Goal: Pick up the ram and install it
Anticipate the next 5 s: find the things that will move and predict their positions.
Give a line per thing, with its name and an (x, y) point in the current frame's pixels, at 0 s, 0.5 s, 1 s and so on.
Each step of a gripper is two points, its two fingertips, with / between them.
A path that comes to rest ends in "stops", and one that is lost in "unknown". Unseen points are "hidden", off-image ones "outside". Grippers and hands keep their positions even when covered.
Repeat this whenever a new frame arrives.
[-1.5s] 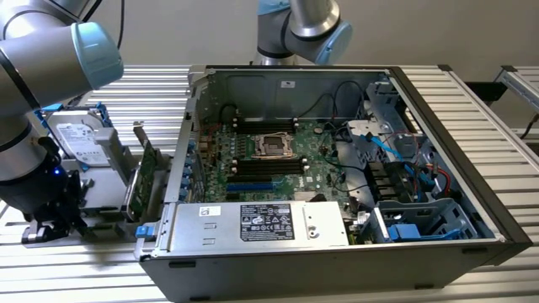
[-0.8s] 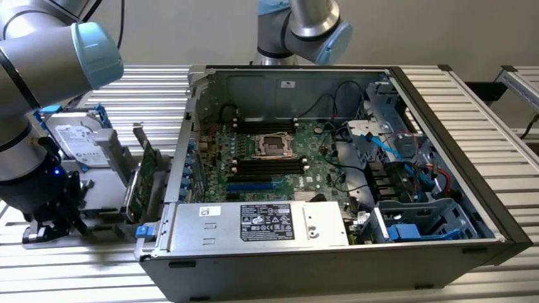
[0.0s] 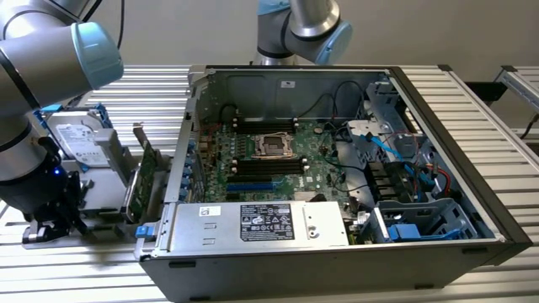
green RAM stick: (74, 233) (72, 229) (69, 226) (67, 222) (64, 218) (62, 212) (60, 206) (58, 199) (61, 192) (65, 185) (70, 178)
gripper: (78, 233)/(77, 235) (78, 233)/(77, 235) (76, 231)/(76, 233) (72, 226)/(71, 228) (65, 219)/(64, 221) (58, 212)/(57, 214) (58, 205)/(57, 207) (63, 199)/(62, 201) (67, 193)/(66, 195) (71, 186)/(70, 188) (75, 179)/(74, 181)

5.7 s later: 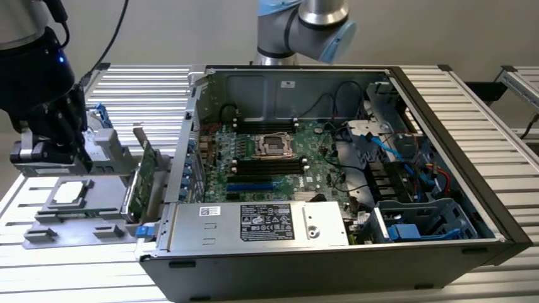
green RAM stick: (77, 168) (87, 166) (98, 164) (106, 160) (115, 157) (123, 153) (133, 149) (151, 147) (169, 145) (188, 142) (203, 138)
gripper: (82, 169)/(81, 171) (95, 167)/(94, 170) (106, 166)/(106, 168) (115, 162)/(114, 164) (121, 158)/(121, 160) (129, 152)/(129, 154) (144, 149)/(144, 151) (162, 146)/(162, 149) (180, 144)/(180, 146) (198, 142)/(198, 144) (214, 138)/(214, 140)

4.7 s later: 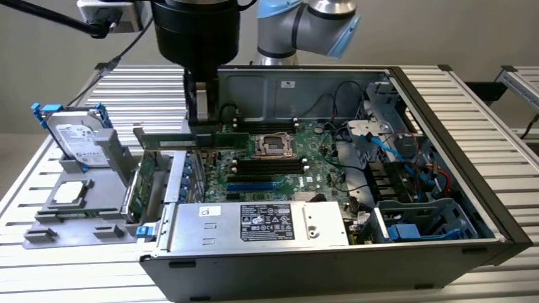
green RAM stick: (195, 141) (207, 136) (219, 131) (231, 126) (242, 122) (253, 119) (263, 116) (269, 114) (273, 114) stops
gripper: (205, 141)/(205, 143) (218, 136)/(219, 138) (229, 131)/(229, 133) (239, 125)/(239, 127) (249, 120)/(250, 122) (262, 117)/(262, 118) (271, 114)/(272, 116) (276, 113)/(276, 115) (280, 114)/(281, 115) stops

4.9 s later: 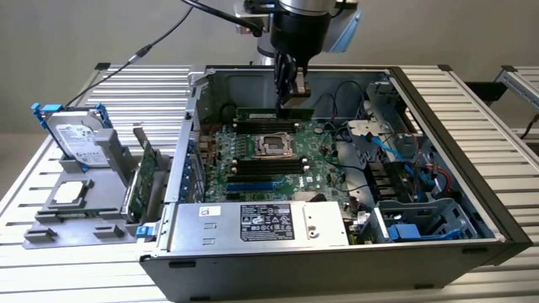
gripper: (281, 114)/(282, 115) (281, 114)/(282, 116) (282, 114)/(283, 115) (284, 113)/(284, 115) (283, 114)/(284, 116) (281, 115)/(282, 116) (281, 115)/(282, 116) (281, 115)/(282, 116) (280, 116)/(281, 117) (276, 120)/(276, 121) (275, 124)/(275, 125)

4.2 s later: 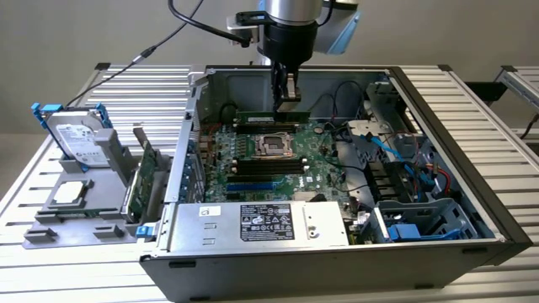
green RAM stick: (273, 119) (272, 122) (271, 126) (270, 130) (269, 133) (269, 137) (269, 140) (270, 143) (270, 146) (270, 148) (270, 151)
gripper: (279, 117)/(279, 119) (275, 121)/(276, 123) (274, 126)/(274, 127) (273, 130)/(273, 131) (273, 133)/(273, 135) (274, 137)/(275, 138) (275, 140)/(276, 142) (275, 143)/(275, 144) (275, 145)/(275, 147) (275, 148)/(276, 149) (276, 150)/(276, 151)

